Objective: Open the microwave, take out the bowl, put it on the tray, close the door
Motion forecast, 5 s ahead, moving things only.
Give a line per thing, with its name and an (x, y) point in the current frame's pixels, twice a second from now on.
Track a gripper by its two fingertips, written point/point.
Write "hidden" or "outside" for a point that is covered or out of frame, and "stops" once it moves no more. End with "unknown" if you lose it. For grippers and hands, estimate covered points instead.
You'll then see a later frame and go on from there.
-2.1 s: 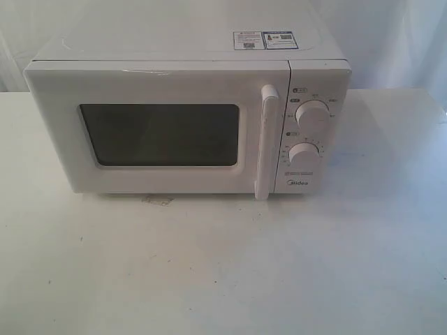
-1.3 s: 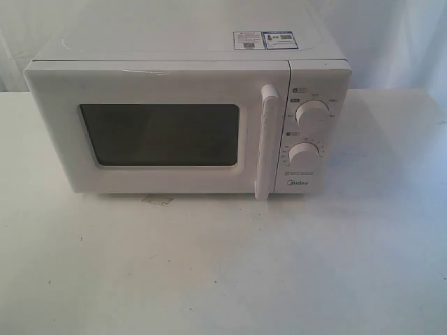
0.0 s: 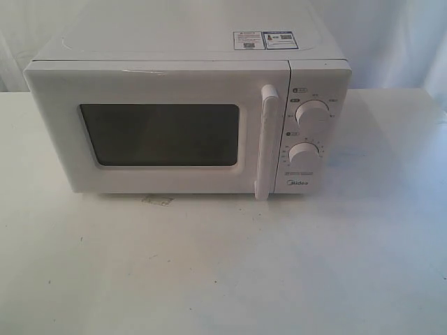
white microwave door: (162, 128) (162, 128) (162, 128) (162, 128) (162, 128) (162, 128) (162, 128) (162, 128) (162, 128) (162, 136) (161, 143)
robot's right gripper: outside outside outside outside (314, 154)/(314, 154) (281, 160)/(281, 160) (288, 120)/(288, 120) (265, 137)/(285, 112) (243, 138)/(265, 120) (249, 131)/(263, 122) (242, 159)/(246, 152)

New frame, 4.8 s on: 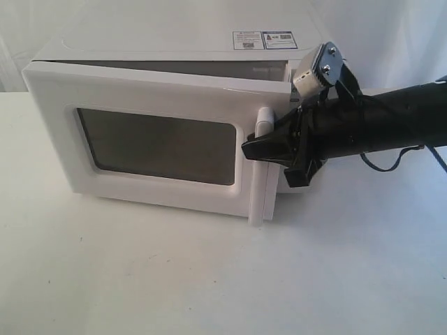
white microwave door: (161, 141) (161, 145) (161, 147) (158, 153) (148, 170) (109, 195) (59, 206) (39, 206) stops
robot's right gripper: (242, 156)/(246, 149) (253, 169)/(258, 161) (301, 197)/(316, 177) (289, 129)/(289, 129) (285, 135)/(285, 135) (199, 215)/(199, 214) (121, 297)/(121, 297) (144, 196)/(144, 196) (174, 160)/(174, 160) (125, 177)/(126, 142) (147, 173)/(147, 142)

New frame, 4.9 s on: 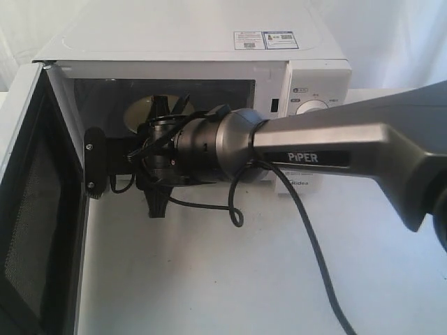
cream bowl: (159, 121) (159, 121) (159, 121) (159, 121) (159, 121) (148, 117) (136, 114) hidden hidden hidden hidden
robot's right gripper: (150, 175)/(150, 144) (143, 157)/(143, 126) (150, 163)/(148, 134) (142, 152)/(142, 122) (146, 149)/(148, 121) (144, 141)/(145, 133) (135, 143)/(136, 141) (154, 165)/(156, 162) (290, 228)/(292, 225) (350, 278)/(352, 276) (342, 255)/(345, 253)

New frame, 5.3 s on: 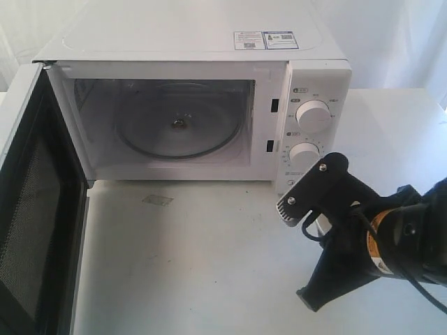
cream bowl: (360, 235) (368, 242) stops
robot's right gripper: (328, 245)/(330, 243) (335, 252)/(337, 250) (326, 253)/(337, 244) (316, 244)/(335, 232) (361, 210)/(361, 209) (396, 219)/(396, 219) (386, 207)/(386, 207) (386, 207)/(386, 207) (388, 210)/(388, 210) (394, 216)/(394, 216) (415, 202)/(415, 202)

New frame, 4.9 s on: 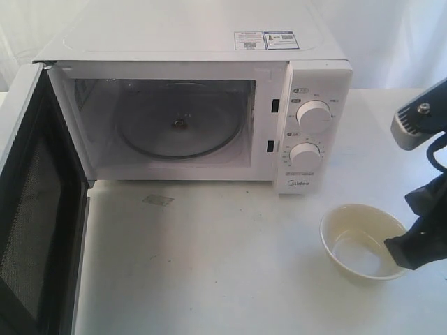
white microwave door: (38, 206) (63, 191) (163, 130) stops
robot's left gripper: outside outside (78, 73)/(78, 73) outside outside stops
robot's right gripper: (414, 203)/(414, 203) (403, 190)/(403, 190) (354, 158)/(354, 158) (238, 113)/(238, 113) (220, 93)/(220, 93) (231, 98)/(231, 98) (282, 71)/(282, 71) (326, 65)/(326, 65) outside outside outside

